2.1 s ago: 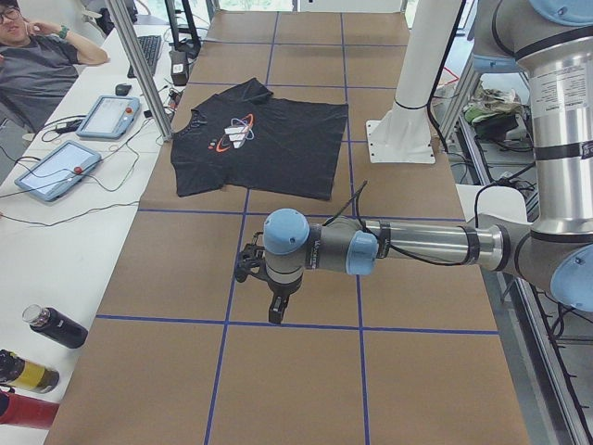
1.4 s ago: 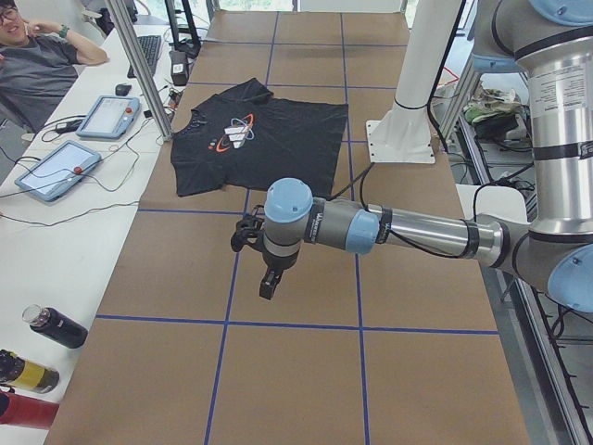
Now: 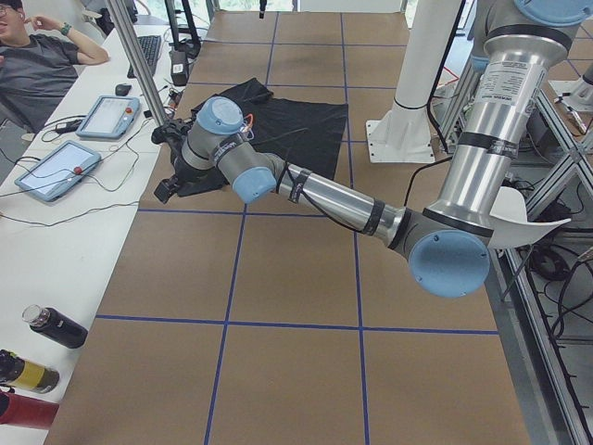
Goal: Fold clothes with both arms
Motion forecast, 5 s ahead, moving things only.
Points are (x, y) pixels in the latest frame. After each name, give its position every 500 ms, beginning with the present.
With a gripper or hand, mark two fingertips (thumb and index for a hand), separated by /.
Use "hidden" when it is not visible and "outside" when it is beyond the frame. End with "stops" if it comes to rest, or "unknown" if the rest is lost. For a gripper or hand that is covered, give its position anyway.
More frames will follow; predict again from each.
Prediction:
human hand on the left: (3, 59)/(2, 67) (4, 61)/(3, 68) (5, 62)/(4, 70) (6, 63)/(5, 71) (7, 63)/(6, 72) (8, 66)/(10, 72) (10, 66)/(13, 72) (11, 66)/(15, 71) (11, 66)/(15, 71) (11, 66)/(15, 71) outside
human hand on the right: (35, 27)/(25, 21) (34, 29)/(26, 23) (33, 31)/(27, 24) (34, 29)/(28, 24) (35, 28)/(29, 23) (33, 31)/(26, 24) (32, 31)/(25, 24) (32, 30)/(25, 24) (28, 32)/(21, 26) (25, 34)/(19, 28) (32, 31)/(26, 26)
robot's left gripper: (164, 200)/(190, 185) (175, 197)/(199, 182) (176, 198)/(200, 182) (176, 200)/(200, 184) (176, 201)/(200, 185) (176, 202)/(200, 186) (177, 203)/(200, 187) (177, 202)/(201, 186) (177, 199)/(201, 183) (183, 190)/(204, 174) (178, 187)/(191, 167)
robot's right gripper: (261, 20)/(262, 13) (248, 56)/(252, 50) (247, 76)/(250, 69) (249, 81)/(252, 76) (250, 82)/(252, 78) (250, 80)/(250, 80) (240, 81)/(240, 81) (227, 92)/(227, 92) (227, 105)/(228, 104) (221, 95)/(228, 87) (235, 59)/(240, 50)

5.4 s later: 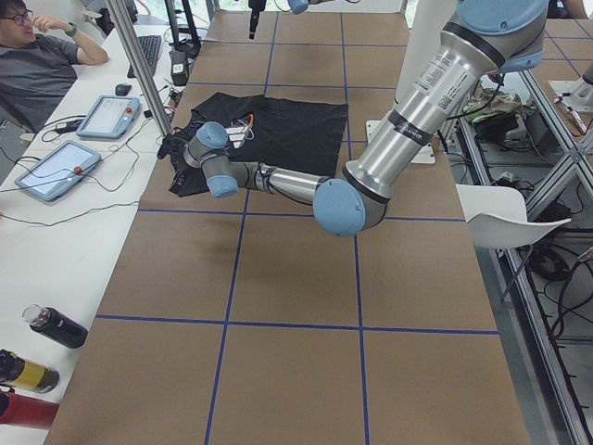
green-handled reacher stick: hidden hidden hidden hidden (44, 41) (41, 60) (47, 69) (51, 75) (50, 77) stops
human hand on the left: outside outside outside outside (79, 80)/(85, 88) (79, 80)/(85, 88) (79, 80)/(85, 88) (77, 77)/(84, 85) (73, 71)/(80, 78) (68, 64)/(76, 70) (65, 60)/(74, 66)
human hand on the right: (38, 29)/(32, 24) (43, 13)/(37, 7) (42, 20)/(36, 14) (40, 29)/(33, 24) (37, 41)/(31, 41) (39, 53)/(35, 60) (46, 65)/(43, 74) (50, 73)/(48, 83) (50, 74)/(48, 84) stops
robot's left gripper: (171, 190)/(181, 170) (174, 194)/(181, 176) (176, 197)/(182, 182) (178, 197)/(182, 184) (181, 198)/(185, 186) (183, 196)/(184, 191) (182, 183)/(182, 183) (188, 166)/(188, 166) (211, 147)/(211, 146) (213, 145)/(214, 139) (219, 138)/(225, 121)
robot's right gripper: (252, 39)/(254, 30) (264, 26)/(264, 17) stops

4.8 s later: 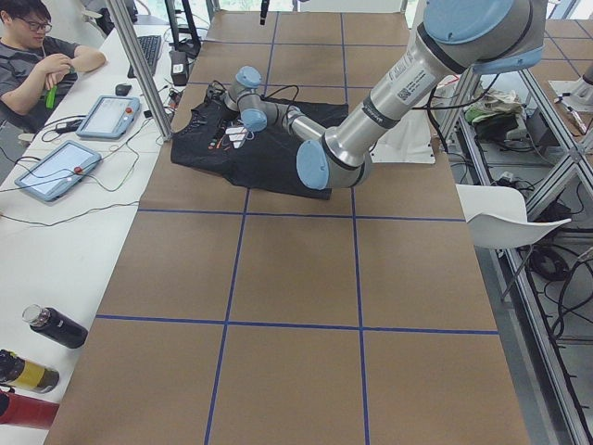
green-handled reacher stick: (49, 82) (49, 83) (49, 83) (49, 83) (49, 83) (48, 79) (45, 66) (43, 54) stops
robot's left gripper: (215, 138)/(219, 123) (235, 136)/(245, 118) (265, 149)/(275, 130) (292, 173)/(301, 154) (313, 193)/(320, 174) (317, 200)/(322, 183) (319, 199)/(323, 186) (324, 198)/(327, 187) (327, 191)/(328, 190) (328, 183)/(329, 183) (329, 179)/(329, 178)
robot's right gripper: (262, 25)/(264, 17) (275, 37)/(279, 31) (309, 57)/(313, 50) (332, 76)/(335, 69) (335, 79)/(339, 71) (335, 79)/(339, 71) (335, 79)/(338, 71) (335, 79)/(338, 71) (336, 80)/(339, 72) (338, 93)/(341, 85) (340, 106)/(342, 99)

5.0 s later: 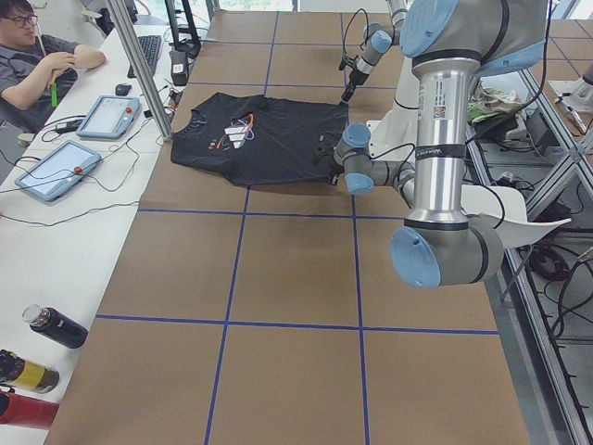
black printed T-shirt: (261, 140) (261, 140) (261, 140) (261, 140) (261, 140) (261, 140) (264, 137) (267, 133) (288, 132) (282, 133) (276, 134)
human hand on the left: (65, 55)/(75, 61) (56, 65)/(65, 72) (47, 75)/(55, 81) (48, 73)/(56, 80) (49, 72)/(58, 79) (51, 73)/(59, 80) (56, 78)/(64, 84) (60, 83)/(69, 87) stops
human hand on the right: (51, 74)/(47, 85) (46, 62)/(41, 71) (42, 49)/(35, 57) (46, 31)/(38, 32) (49, 16)/(40, 12) (43, 21)/(38, 25) (40, 28)/(34, 29) (36, 34)/(31, 33) (38, 35)/(32, 38) (38, 34)/(31, 34) (37, 32)/(30, 30)
robot's left gripper: (329, 179)/(329, 178) (330, 178)/(330, 178) (330, 178)/(330, 178) (330, 178)/(330, 178) (330, 178)/(330, 178) (330, 178)/(330, 178) (332, 172)/(332, 171) (343, 152)/(343, 151) (365, 133)/(366, 133) (355, 122)/(355, 122) (291, 123)/(292, 122)
robot's right gripper: (340, 105)/(342, 98) (340, 106)/(342, 100) (341, 106)/(342, 101) (342, 106)/(343, 103) (343, 107)/(343, 103) (343, 106)/(343, 105) (343, 103)/(343, 103) (347, 82)/(347, 82) (368, 63)/(368, 63) (355, 56)/(355, 56) (320, 62)/(320, 62)

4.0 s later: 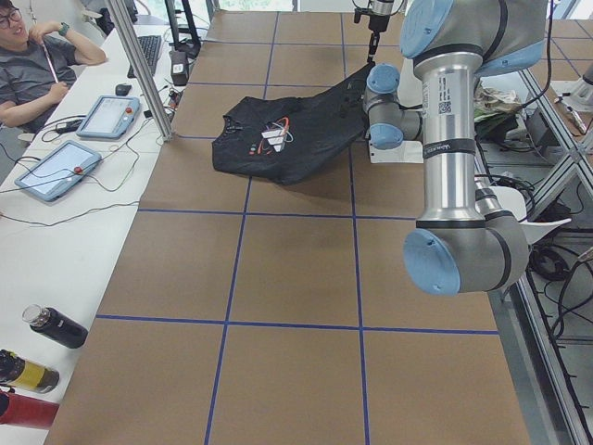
black printed T-shirt: (288, 132) (282, 133) (275, 134) (270, 135) (269, 135) (267, 136) (266, 138) stops
green-handled reacher stick: (46, 54) (47, 54) (48, 55) (48, 56) (48, 56) (48, 56) (47, 57) (46, 57) (45, 56) (43, 54) (31, 62)
human hand on the left: (60, 83)/(69, 88) (60, 84)/(69, 88) (60, 84)/(69, 89) (60, 84)/(69, 89) (60, 84)/(69, 89) (56, 82)/(65, 86) (41, 76)/(52, 76) (27, 69)/(40, 66) (36, 80)/(47, 80) (52, 94)/(59, 99) (45, 108)/(54, 111)
human hand on the right: (38, 35)/(32, 38) (38, 34)/(31, 34) (37, 32)/(30, 30) (37, 31)/(30, 27) (36, 31)/(29, 27) (41, 29)/(36, 25) (56, 25)/(60, 19) (72, 21)/(84, 13) (64, 38)/(71, 38) (50, 60)/(49, 71) (26, 43)/(22, 52)
robot's left gripper: (366, 133)/(366, 132) (354, 122)/(354, 122) (290, 123)/(290, 122) (257, 123)/(257, 122) (237, 136)/(238, 135) (223, 149)/(223, 148) (219, 162)/(219, 162) (218, 159)/(221, 153) (238, 164)/(248, 147) (278, 179)/(287, 160) (290, 186)/(297, 167)
robot's right gripper: (368, 63)/(368, 63) (354, 56)/(354, 56) (319, 62)/(319, 62) (292, 48)/(292, 48) (274, 55)/(274, 55) (262, 67)/(262, 67) (260, 73)/(260, 73) (256, 72)/(257, 71) (256, 65)/(263, 57) (263, 64)/(268, 56) (265, 65)/(270, 56)

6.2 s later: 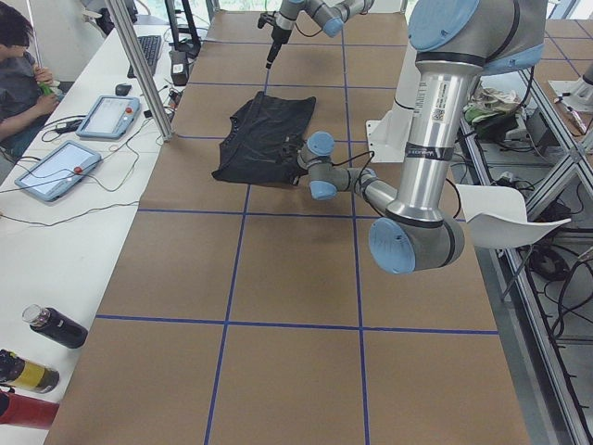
black printed T-shirt: (265, 140) (255, 146) (245, 153) (239, 157) (237, 159) (235, 161) (235, 161) (235, 161) (244, 157) (255, 153) (263, 149)
green-handled reacher stick: (39, 61) (66, 57) (92, 54) (107, 53) stops
human hand on the left: (50, 95)/(57, 97) (55, 90)/(61, 93) (59, 86)/(64, 88) outside outside outside outside outside outside outside outside
human hand on the right: (39, 70)/(34, 68) (60, 69)/(61, 69) (81, 67)/(87, 71) (83, 70)/(91, 75) (66, 76)/(74, 81) (50, 82)/(58, 87) (56, 80)/(64, 83) (63, 77)/(70, 80) outside outside outside
robot's left gripper: (291, 178)/(292, 176) (271, 185)/(271, 184) (218, 199)/(218, 198) (188, 196)/(188, 196) (193, 203)/(203, 192) (199, 210)/(213, 193) (201, 213)/(214, 195) (201, 213)/(215, 195) stops
robot's right gripper: (268, 68)/(272, 59) (271, 73)/(275, 64) (273, 75)/(277, 66) (274, 78)/(278, 69) (264, 99)/(270, 91) (262, 121)/(268, 112) (266, 127)/(271, 118) (266, 127)/(269, 121) (267, 124)/(267, 124) (281, 118)/(281, 118) (312, 114)/(312, 113)

